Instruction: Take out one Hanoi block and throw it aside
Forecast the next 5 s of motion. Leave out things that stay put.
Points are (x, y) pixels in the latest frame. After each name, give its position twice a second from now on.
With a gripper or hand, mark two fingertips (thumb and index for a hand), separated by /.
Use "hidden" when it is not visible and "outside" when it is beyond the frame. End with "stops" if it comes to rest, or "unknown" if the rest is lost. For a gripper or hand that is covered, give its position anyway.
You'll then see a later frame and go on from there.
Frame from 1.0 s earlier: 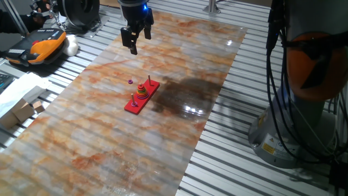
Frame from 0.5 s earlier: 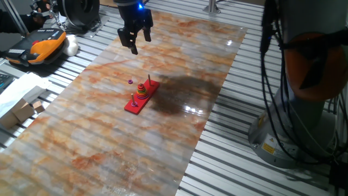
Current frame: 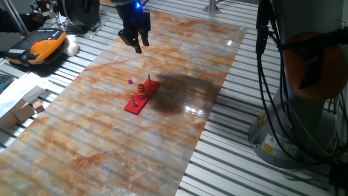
human hand: (40, 10)/(49, 6) (40, 10)/(49, 6) (40, 10)/(49, 6) (38, 9)/(38, 4) outside outside outside outside (30, 3)/(35, 2) (29, 7)/(36, 5) (29, 8)/(37, 6)
gripper: (139, 51)/(146, 45) (142, 49)/(144, 48) (142, 49)/(144, 48) (142, 49)/(144, 48) (142, 49)/(144, 48) (142, 49)/(144, 48) (139, 52)/(143, 49) (130, 66)/(139, 58) (132, 79)/(140, 71) (134, 85)/(142, 77) (135, 87)/(143, 80)

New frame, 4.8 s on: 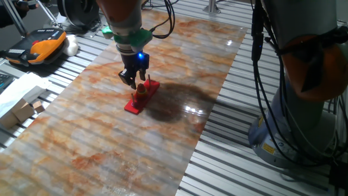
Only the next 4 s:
small red ring: (141, 86) (141, 86) (141, 86) (141, 86) (138, 79) (133, 79) (128, 91) (126, 95) (126, 95)
gripper: (134, 87)/(142, 79) (136, 88)/(144, 81) (137, 88)/(143, 82) (138, 88)/(142, 84) (137, 82)/(141, 79) (129, 69)/(133, 65) (124, 68)/(131, 63) (131, 65)/(132, 64) (135, 66)/(137, 65)

